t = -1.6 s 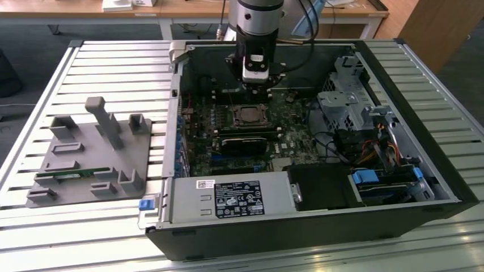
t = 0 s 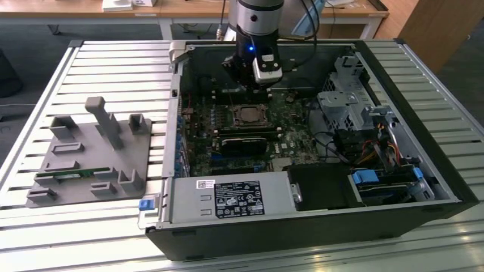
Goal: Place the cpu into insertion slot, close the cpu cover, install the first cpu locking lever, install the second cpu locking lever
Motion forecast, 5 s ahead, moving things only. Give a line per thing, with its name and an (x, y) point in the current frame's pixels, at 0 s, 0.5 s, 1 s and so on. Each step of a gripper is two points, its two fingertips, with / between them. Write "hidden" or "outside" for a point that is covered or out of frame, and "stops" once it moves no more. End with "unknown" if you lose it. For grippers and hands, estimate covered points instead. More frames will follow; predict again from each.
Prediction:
gripper: (249, 103)/(249, 103) (249, 103)/(249, 103) (249, 103)/(248, 103) (248, 103)/(248, 103) (248, 103)/(248, 103) (248, 103)/(248, 103) (248, 103)/(248, 103) (244, 103)/(244, 103) (238, 104)/(238, 104) stops

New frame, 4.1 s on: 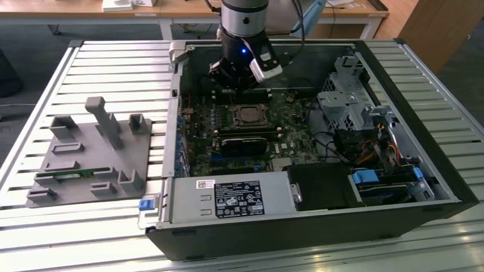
gripper: (238, 104)/(238, 104) (238, 104)/(238, 104) (238, 104)/(238, 104) (238, 99)/(238, 99) (238, 98)/(238, 98) (242, 90)/(242, 90) (250, 73)/(250, 73) stops

